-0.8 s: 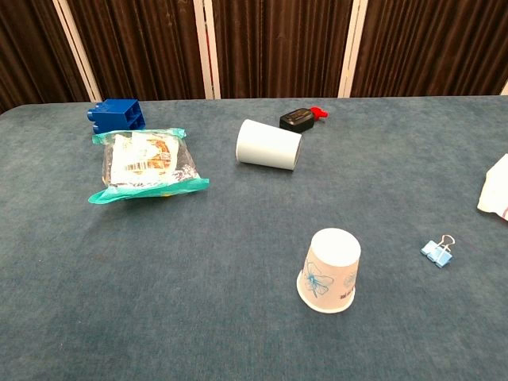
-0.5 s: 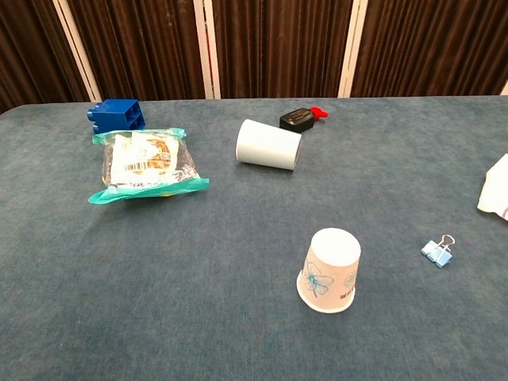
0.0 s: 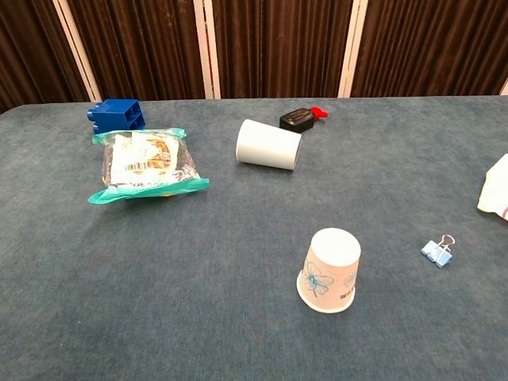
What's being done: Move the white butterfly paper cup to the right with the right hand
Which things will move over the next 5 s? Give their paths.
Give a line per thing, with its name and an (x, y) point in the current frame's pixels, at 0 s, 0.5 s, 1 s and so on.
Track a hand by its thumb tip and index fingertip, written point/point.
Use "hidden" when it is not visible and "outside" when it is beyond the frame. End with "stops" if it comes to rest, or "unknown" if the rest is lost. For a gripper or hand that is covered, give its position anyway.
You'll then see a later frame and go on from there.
white butterfly paper cup: (329, 271) (329, 271) (329, 271) (329, 271) (329, 271) (346, 278) (367, 253) (416, 230) (438, 226) (441, 231) (442, 236)
white and black robot hand: outside outside (397, 228)/(309, 132) (363, 264)/(285, 180) (348, 288)/(295, 236) (340, 293)/(321, 270) (351, 262)/(341, 245) (398, 238)/(388, 223) (419, 232)/(410, 218) (426, 236)/(412, 220) (454, 235)/(411, 191)

